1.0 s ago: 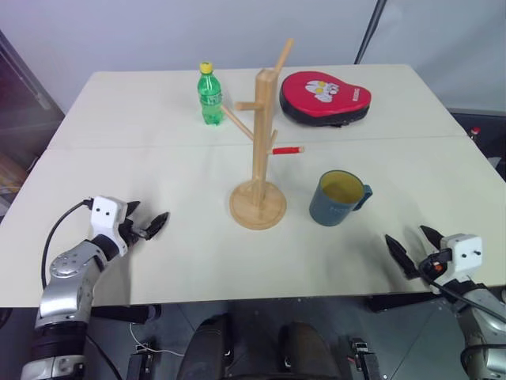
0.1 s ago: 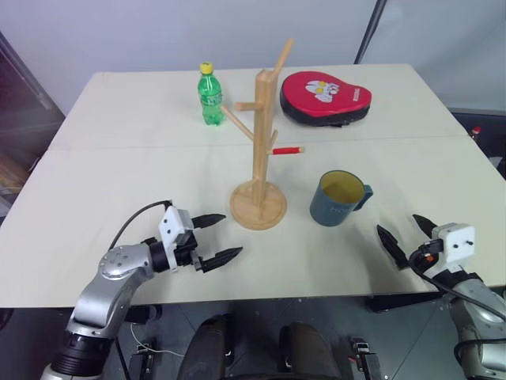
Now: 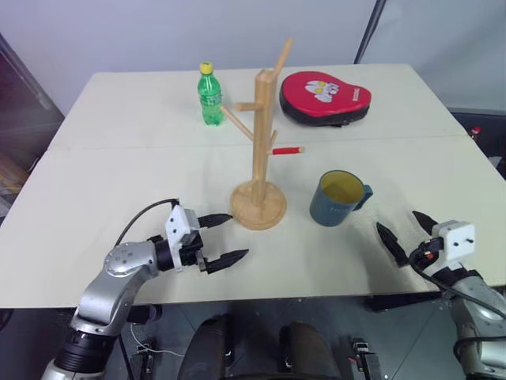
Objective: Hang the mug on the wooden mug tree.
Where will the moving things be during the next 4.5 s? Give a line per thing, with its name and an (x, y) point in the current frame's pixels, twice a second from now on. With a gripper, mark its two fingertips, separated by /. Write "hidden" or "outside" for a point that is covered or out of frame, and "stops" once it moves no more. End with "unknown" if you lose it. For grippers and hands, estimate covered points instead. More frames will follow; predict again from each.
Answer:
blue mug with yellow interior: (338, 198) (338, 198) (338, 198) (330, 196) (330, 196) (320, 198) (311, 201) (301, 194) (291, 187) (280, 184)
left gripper: (233, 216)/(249, 250) (240, 219)/(255, 255) (240, 218)/(255, 254) (240, 218)/(255, 254) (240, 218)/(255, 253) (234, 203)/(250, 238) (228, 189)/(244, 223) (228, 175)/(244, 212) stops
right gripper: (376, 222)/(412, 211) (364, 202)/(399, 190) (357, 197)/(387, 180) (345, 196)/(373, 180) (344, 196)/(364, 181) (338, 186)/(350, 174) (331, 177)/(337, 167) (321, 165)/(322, 156) (308, 159)/(308, 149) (289, 159)/(295, 131)

